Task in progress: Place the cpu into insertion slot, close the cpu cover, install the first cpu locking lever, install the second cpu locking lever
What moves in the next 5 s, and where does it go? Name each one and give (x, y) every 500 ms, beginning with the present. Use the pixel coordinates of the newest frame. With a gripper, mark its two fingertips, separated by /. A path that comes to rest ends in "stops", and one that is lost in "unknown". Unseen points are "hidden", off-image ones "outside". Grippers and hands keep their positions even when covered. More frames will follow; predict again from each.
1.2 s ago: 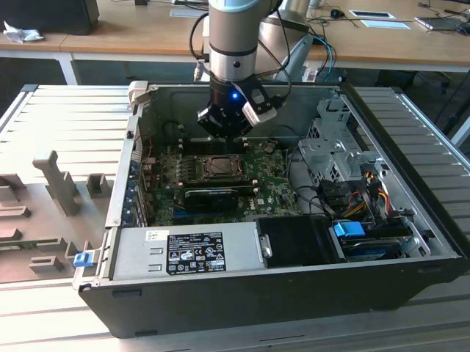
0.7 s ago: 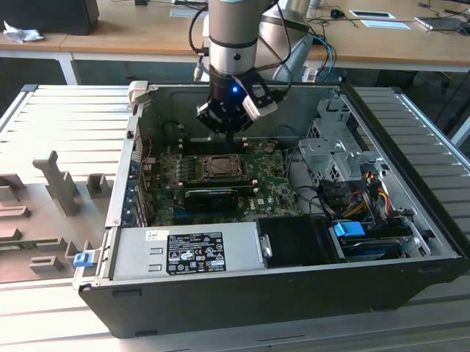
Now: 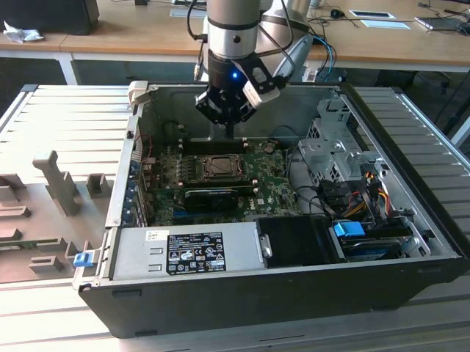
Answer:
gripper: (229, 137)/(229, 138) (229, 144)/(229, 144) (230, 151)/(230, 151) (230, 158)/(230, 158) (230, 163)/(229, 163) (226, 167)/(226, 167) (215, 170)/(215, 171) (211, 175)/(210, 175) (209, 176)/(209, 176) (209, 177)/(208, 177) (205, 176)/(205, 176)

